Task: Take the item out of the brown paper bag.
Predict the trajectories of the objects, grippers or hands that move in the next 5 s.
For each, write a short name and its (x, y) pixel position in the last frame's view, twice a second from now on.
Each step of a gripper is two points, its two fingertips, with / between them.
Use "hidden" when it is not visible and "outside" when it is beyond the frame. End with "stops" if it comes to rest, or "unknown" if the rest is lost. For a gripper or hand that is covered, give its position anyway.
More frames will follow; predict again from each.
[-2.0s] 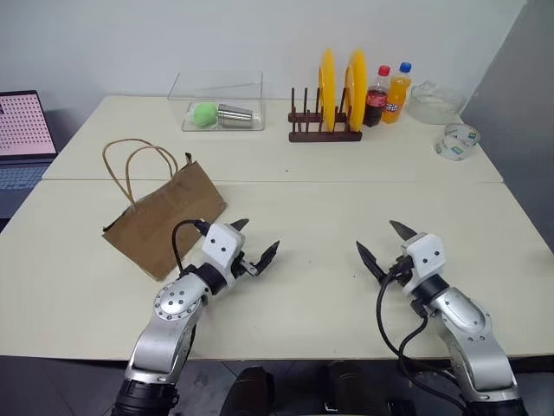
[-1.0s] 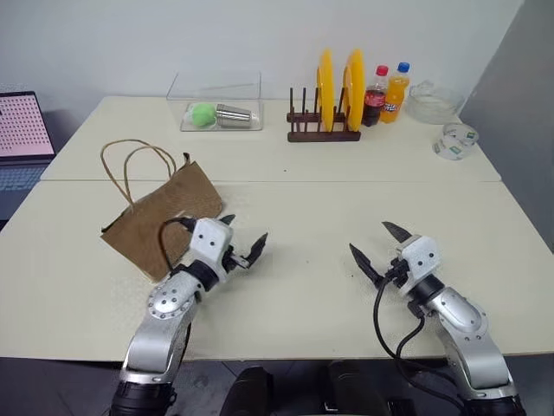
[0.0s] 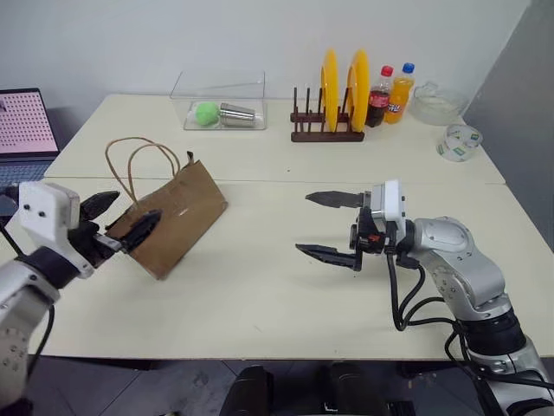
brown paper bag: (164, 217) (163, 217) (161, 213) (163, 195) (220, 177) (292, 176) (305, 185) (302, 180) (298, 178) (295, 177) (293, 177)
left gripper: (120, 192)/(162, 211) (114, 159)/(152, 176) (123, 134)/(146, 147) (150, 114)/(155, 119) (220, 95)/(224, 101) (303, 102)/(307, 107) (330, 119)/(334, 123) (319, 110)/(322, 115) (306, 108)/(315, 122) (293, 107)/(307, 132) (260, 146)/(275, 172)
right gripper: (305, 197)/(294, 245) (310, 199)/(298, 247) (316, 202)/(303, 250) (331, 208)/(314, 254) (358, 224)/(336, 263) (376, 234)/(345, 268) (401, 228)/(363, 253) (397, 224)/(360, 250) (389, 224)/(353, 252) (382, 225)/(347, 255) (367, 171)/(339, 198)

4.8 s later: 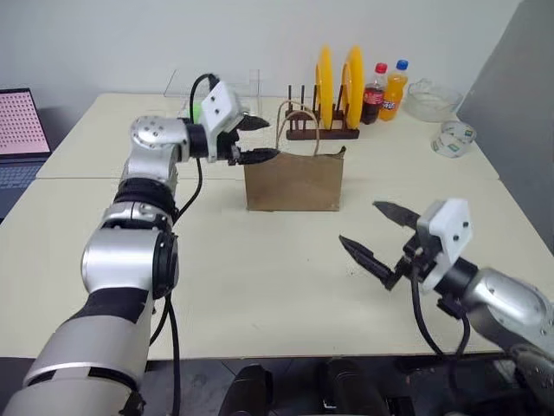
brown paper bag: (293, 177) (293, 177) (290, 180) (290, 206) (296, 230) stops
left gripper: (270, 124)/(280, 152) (244, 180)/(267, 204) (241, 208)/(266, 232) (243, 242)/(265, 270) (237, 246)/(250, 285) (247, 235)/(250, 281) (283, 257)/(275, 301) (297, 266)/(285, 309) (306, 262)/(296, 298) (303, 277)/(298, 287) (291, 285)/(284, 307)
right gripper: (372, 203)/(338, 235) (358, 123)/(341, 144) (333, 144)/(326, 159) (312, 179)/(310, 187) (316, 215)/(310, 240) (340, 244)/(327, 286) (359, 264)/(341, 305) (363, 271)/(345, 312) (361, 270)/(343, 312) (355, 272)/(339, 315) (349, 278)/(336, 324)

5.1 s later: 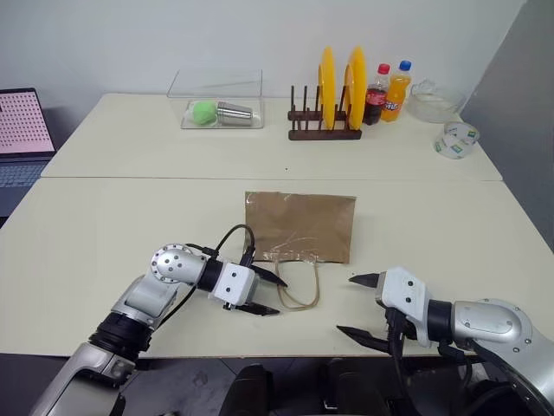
brown paper bag: (299, 230) (299, 230) (299, 230) (299, 224) (300, 219) (303, 210) (305, 202) (305, 199) (304, 196) (304, 203) (306, 205)
left gripper: (288, 286)/(280, 312) (294, 280)/(287, 306) (308, 275)/(300, 294) (319, 238)/(316, 244) (319, 222)/(317, 228) (315, 184)/(315, 189) (310, 149)/(312, 153) (313, 129)/(315, 134) (318, 109)/(320, 114) (328, 122)/(329, 127) (331, 127)/(332, 132)
right gripper: (348, 280)/(336, 326) (345, 278)/(335, 326) (345, 280)/(336, 328) (344, 281)/(339, 332) (311, 271)/(313, 316) (307, 285)/(308, 298) (315, 282)/(316, 287) (317, 279)/(319, 288) (317, 278)/(319, 295) (318, 250)/(316, 278) (298, 201)/(297, 233)

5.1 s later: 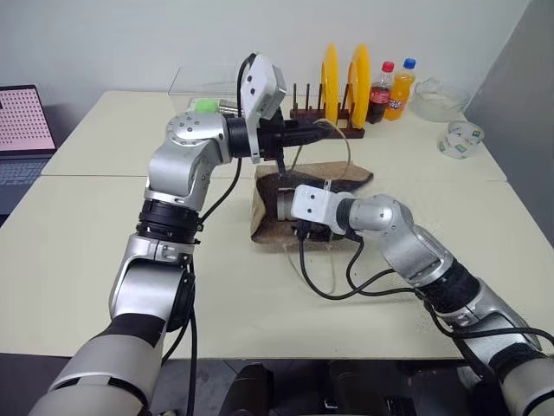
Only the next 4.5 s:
brown paper bag: (306, 205) (307, 209) (302, 199) (297, 192) (297, 191) (296, 191) (297, 191) (298, 191) (295, 177) (293, 179)
white jar with blue label: (300, 206) (299, 214) (284, 199) (272, 162) (323, 182) (375, 202) (408, 217) (409, 230) (409, 251) (407, 258)
left gripper: (331, 127)/(332, 133) (330, 123)/(332, 128) (313, 118)/(315, 123) (298, 115)/(300, 120) (299, 117)/(302, 122) (301, 119)/(303, 124) (303, 120)/(305, 125) (301, 120)/(304, 131) (263, 85)/(285, 124) (205, 172)/(240, 187)
right gripper: (293, 191)/(293, 224) (292, 199)/(293, 228) (286, 181)/(283, 218) (284, 143)/(276, 194) (329, 166)/(323, 207) (374, 188)/(370, 219) (408, 203)/(404, 234) (392, 202)/(369, 239) (372, 193)/(343, 225) (387, 195)/(351, 218)

